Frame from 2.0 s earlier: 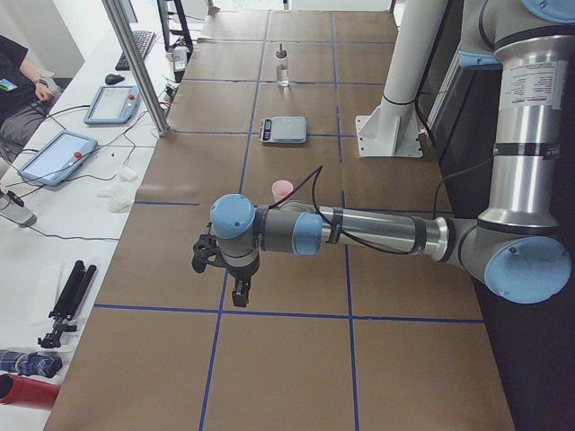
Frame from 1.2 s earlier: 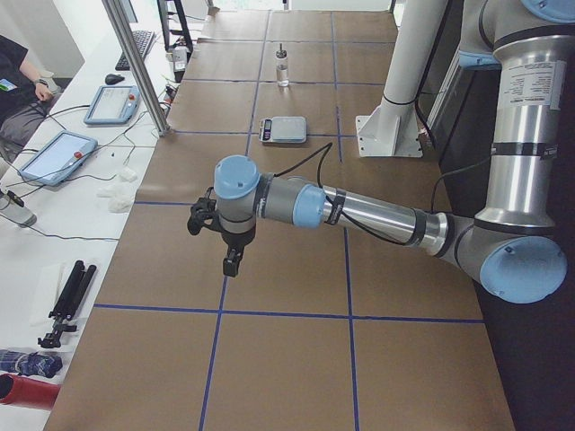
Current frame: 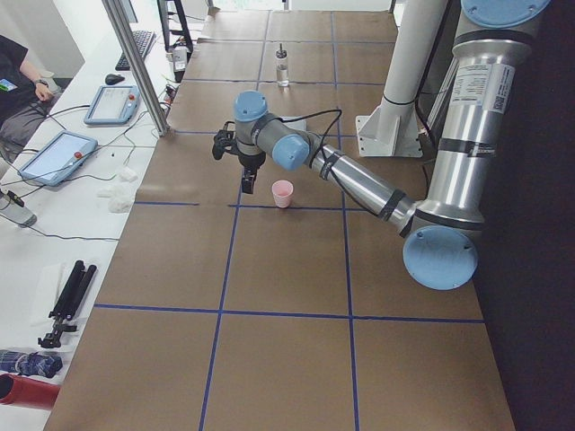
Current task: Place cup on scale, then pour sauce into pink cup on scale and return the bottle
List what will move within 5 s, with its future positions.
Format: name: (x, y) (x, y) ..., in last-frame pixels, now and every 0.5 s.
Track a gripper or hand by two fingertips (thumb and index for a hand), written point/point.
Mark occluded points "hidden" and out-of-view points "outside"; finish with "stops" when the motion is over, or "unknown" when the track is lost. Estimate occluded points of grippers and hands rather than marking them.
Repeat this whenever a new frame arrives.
pink cup: (282, 194) (282, 194) (282, 194) (282, 194) (284, 194) (285, 193) (289, 169) (291, 139) (293, 112) stops
robot's left gripper: (258, 191)/(261, 170) (275, 195)/(273, 175) (282, 208)/(279, 189) (286, 211)/(284, 192) (288, 210)/(287, 193) (289, 198)/(288, 197) (292, 168)/(292, 167) (291, 123)/(291, 123) (298, 116)/(298, 116) (295, 117)/(295, 117) (294, 119)/(293, 118)

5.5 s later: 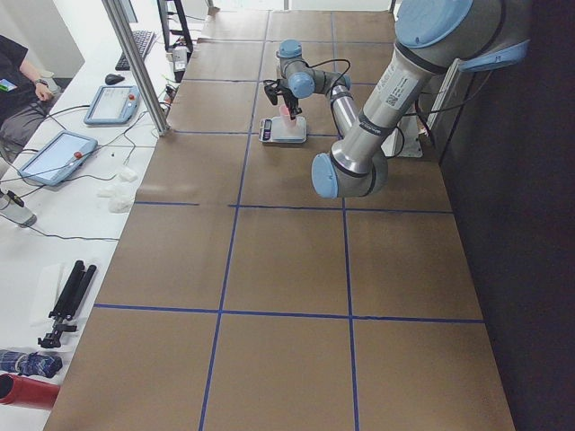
robot's left gripper: (294, 120)/(293, 119) (293, 120)/(292, 120) (294, 123)/(290, 117) (293, 119)/(286, 105) (288, 116)/(282, 100) (273, 127)/(271, 109) (249, 147)/(256, 129) (205, 206)/(229, 191) (187, 250)/(214, 232) (194, 264)/(219, 244) (194, 270)/(219, 250)
robot's right gripper: outside outside outside outside (297, 1)/outside (301, 23)/(304, 17) (305, 42)/(306, 35) (302, 48)/(302, 42) (296, 52)/(294, 46) (298, 62)/(295, 54) (295, 72)/(292, 63)

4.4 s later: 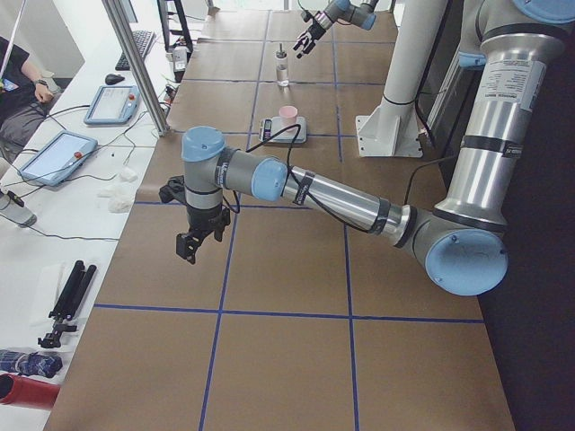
clear glass sauce bottle: (282, 68) (282, 68) (282, 68) (282, 68) (282, 68) (282, 68) (280, 65) (276, 59) stops
hand on the left: (3, 86)/(3, 91) (3, 85)/(3, 89) (4, 85)/(6, 89) (6, 85)/(9, 90) (8, 86)/(11, 91) (10, 87)/(14, 95) (11, 90)/(16, 100) (13, 94)/(18, 105) (14, 97)/(19, 108) stops
robot's right gripper: (298, 59)/(295, 51) (296, 71)/(293, 61) (293, 74)/(290, 64) (290, 74)/(286, 63) (286, 75)/(283, 64) (282, 75)/(279, 64) (278, 77)/(276, 67) (273, 69)/(271, 62) (268, 62)/(265, 52) (267, 64)/(263, 52) (270, 69)/(266, 55)

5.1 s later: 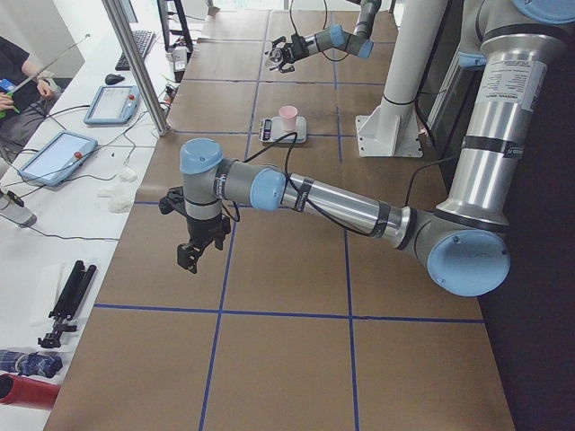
clear glass sauce bottle: (274, 58) (274, 63) (274, 68) (275, 73) (279, 80) (281, 81) stops
hand on the left: (12, 98)/(17, 110) (14, 106)/(17, 116) (16, 114)/(17, 123) (18, 120)/(18, 127) (20, 120)/(21, 127) (20, 118)/(21, 126) (20, 117)/(21, 124) (20, 116)/(22, 123) stops
robot's left gripper: (194, 272)/(219, 251) (217, 291)/(238, 266) (235, 296)/(251, 268) (232, 294)/(248, 266) (231, 294)/(247, 266) (227, 293)/(244, 266) (224, 293)/(241, 265) stops
robot's right gripper: (271, 69)/(266, 55) (273, 74)/(269, 59) (271, 76)/(267, 61) (271, 83)/(268, 70) (273, 86)/(271, 73) stops

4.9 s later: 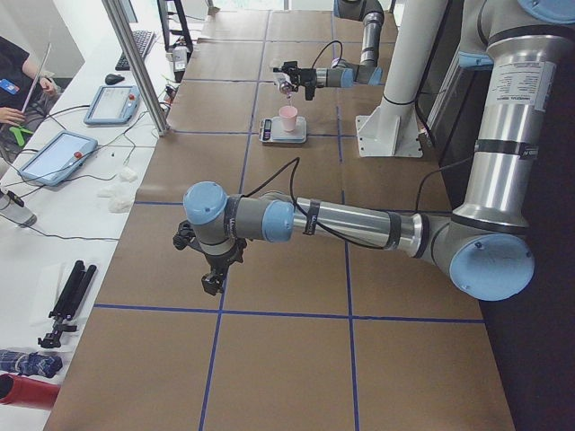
clear glass sauce bottle: (284, 83) (284, 82) (284, 81) (283, 78) (282, 75) (284, 72) (285, 69) (284, 65) stops
hand on the left: (22, 112)/(24, 119) (24, 112)/(26, 119) (25, 111)/(27, 118) (23, 109)/(24, 117) (21, 107)/(21, 115) (19, 105)/(20, 113) (19, 104)/(20, 112) (18, 103)/(19, 110) stops
robot's left gripper: (221, 290)/(239, 263) (221, 290)/(239, 262) (220, 289)/(238, 262) (219, 288)/(237, 260) (216, 283)/(235, 256) (216, 278)/(235, 251) stops
robot's right gripper: (276, 82)/(274, 71) (276, 83)/(275, 71) (276, 84)/(275, 71) (277, 84)/(275, 70) (278, 83)/(276, 68) (280, 83)/(278, 69) (284, 78)/(281, 68) (281, 67)/(281, 60) (278, 67)/(278, 60) stops

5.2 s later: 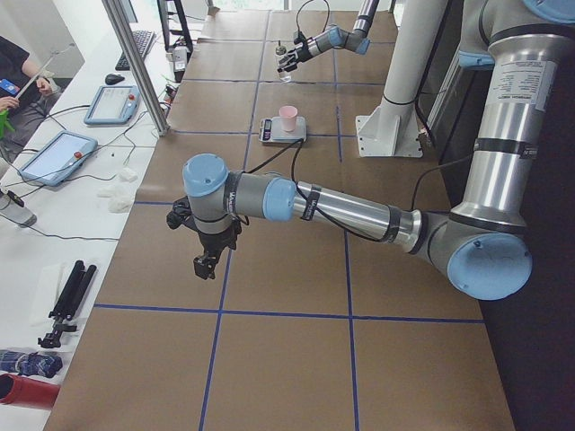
robot's right gripper: (279, 71)/(279, 63) (279, 72)/(280, 65) (279, 73)/(280, 66) (279, 73)/(279, 66) (280, 73)/(281, 63) (281, 73)/(281, 63) (286, 75)/(286, 65) (296, 67)/(295, 57) (300, 59)/(299, 49) (303, 47)/(301, 37) (296, 37)/(295, 26)

